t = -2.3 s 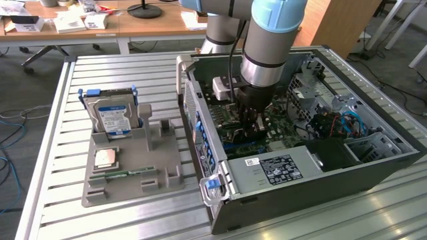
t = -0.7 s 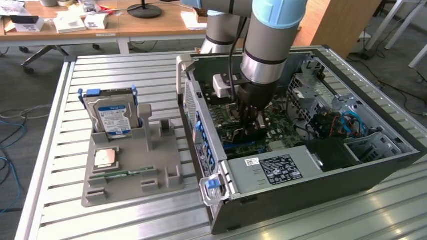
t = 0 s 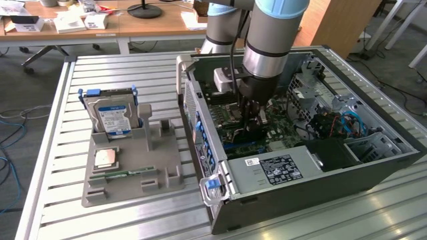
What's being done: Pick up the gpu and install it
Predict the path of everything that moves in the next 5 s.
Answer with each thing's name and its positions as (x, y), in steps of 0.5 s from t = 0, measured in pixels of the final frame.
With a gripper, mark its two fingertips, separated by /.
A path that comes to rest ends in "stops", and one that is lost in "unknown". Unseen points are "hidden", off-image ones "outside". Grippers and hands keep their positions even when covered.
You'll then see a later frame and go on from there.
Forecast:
gripper: (243, 126)/(246, 134) (244, 123)/(247, 130) (245, 119)/(249, 126) (246, 115)/(250, 123) (247, 113)/(251, 120) (247, 112)/(251, 120) (247, 112)/(251, 120) (247, 112)/(251, 120) (248, 113)/(251, 119) (249, 116)/(249, 116) (249, 116)/(249, 116)

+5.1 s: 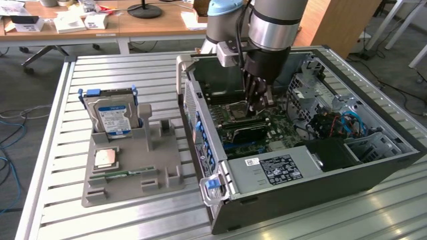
gripper: (249, 115)/(249, 116) (248, 115)/(248, 115) (246, 116)/(246, 116) (245, 118)/(245, 118) (244, 120)/(244, 121) (244, 122)/(244, 122) (243, 122)/(243, 122) stops

